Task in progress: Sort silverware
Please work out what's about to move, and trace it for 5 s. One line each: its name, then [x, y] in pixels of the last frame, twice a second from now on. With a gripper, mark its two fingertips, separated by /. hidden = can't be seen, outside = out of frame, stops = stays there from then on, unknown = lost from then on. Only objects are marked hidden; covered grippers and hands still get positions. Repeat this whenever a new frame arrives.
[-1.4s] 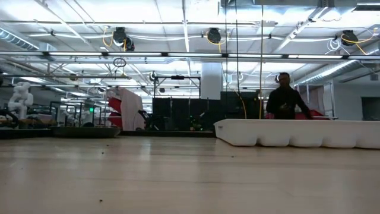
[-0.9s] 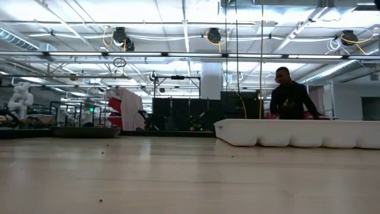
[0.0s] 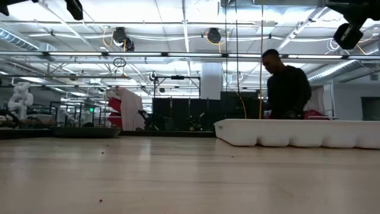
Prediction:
robot's left gripper: outside outside outside outside [78, 7]/[74, 3] [105, 46]/[104, 43] stops
robot's right gripper: [329, 1]/[327, 4] [319, 16]/[318, 18] outside outside outside [345, 5]/[340, 8] [343, 11]/[339, 14] stops

